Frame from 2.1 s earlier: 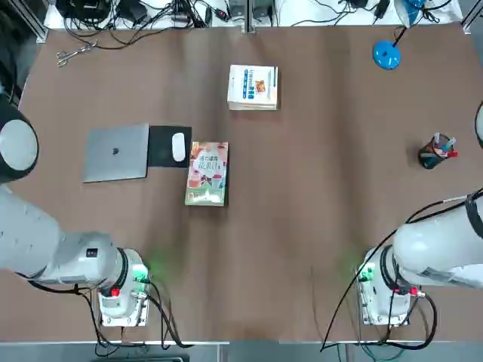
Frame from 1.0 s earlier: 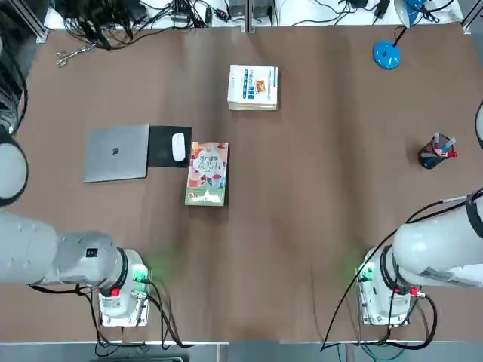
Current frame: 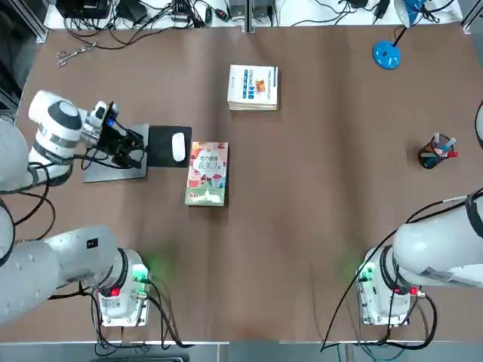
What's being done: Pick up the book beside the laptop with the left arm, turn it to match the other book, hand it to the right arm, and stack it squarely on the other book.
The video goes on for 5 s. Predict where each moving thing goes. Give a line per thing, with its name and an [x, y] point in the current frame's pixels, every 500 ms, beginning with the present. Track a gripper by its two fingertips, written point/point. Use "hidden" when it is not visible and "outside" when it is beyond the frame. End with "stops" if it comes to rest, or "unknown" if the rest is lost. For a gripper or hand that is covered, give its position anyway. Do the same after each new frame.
colorful pink and green book: [207, 173] [207, 173] [207, 173] [207, 173] [208, 173] [208, 172] [209, 167] [210, 159] [208, 148] [207, 124] [208, 87]
left gripper: [140, 167]/[148, 151] [169, 183]/[178, 172] [179, 194]/[188, 185] [185, 194]/[193, 186] [193, 193]/[199, 186] [197, 189]/[200, 185] [198, 185]/[200, 182] [196, 176]/[198, 173] [195, 164]/[196, 161] [197, 139]/[198, 136] [197, 104]/[198, 102]

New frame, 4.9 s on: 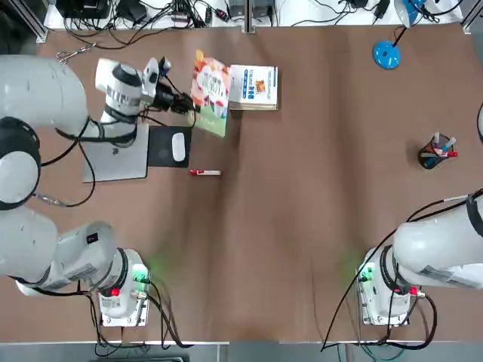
colorful pink and green book: [209, 94] [206, 63] [209, 48] [219, 51] [236, 65] [240, 70] [243, 71] [244, 69] [248, 71] [251, 74] [251, 78]
left gripper: [198, 111]/[200, 109] [189, 78]/[191, 76] [191, 62]/[192, 60] [200, 61]/[202, 59] [218, 72]/[220, 71] [222, 76]/[224, 75] [225, 76]/[227, 74] [227, 73]/[229, 72] [230, 74]/[232, 73] stops
right gripper: outside outside outside outside outside outside outside [393, 16]/[397, 17] [361, 20]/[364, 20] [330, 27]/[333, 25] [306, 42]/[310, 42]

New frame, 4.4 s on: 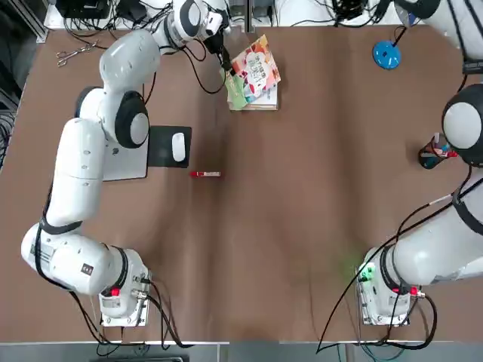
colorful pink and green book: [251, 73] [251, 77] [250, 81] [250, 84] [250, 84] [250, 84] [250, 84] [250, 84] [251, 84] stops
left gripper: [232, 75]/[235, 74] [230, 72]/[233, 71] [228, 69]/[231, 67] [226, 67]/[230, 65] outside outside outside outside outside outside outside
right gripper: [334, 24]/[338, 22] [311, 39]/[314, 38] [287, 53]/[291, 55] [266, 65]/[269, 68] [254, 65]/[258, 68] [249, 68]/[253, 71] [251, 73]/[255, 75] [252, 73]/[256, 75] [254, 73]/[258, 75] stops

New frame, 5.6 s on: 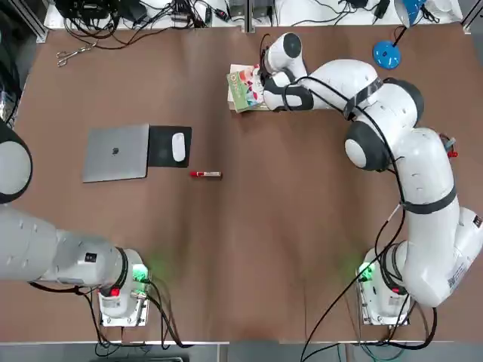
right gripper: [260, 76]/[263, 78] [262, 80]/[266, 82] [263, 81]/[267, 83] [264, 81]/[268, 84] [262, 80]/[266, 82] [254, 77]/[257, 79] [244, 79]/[247, 82] [240, 87]/[244, 90] stops

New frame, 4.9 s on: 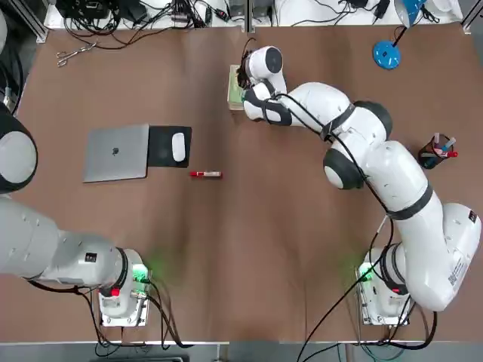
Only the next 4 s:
right gripper: [241, 84]/[244, 87] [240, 83]/[244, 85] [239, 81]/[243, 84] [242, 67]/[245, 70] [252, 51]/[256, 54] [280, 36]/[284, 37] [303, 29]/[306, 29] outside outside

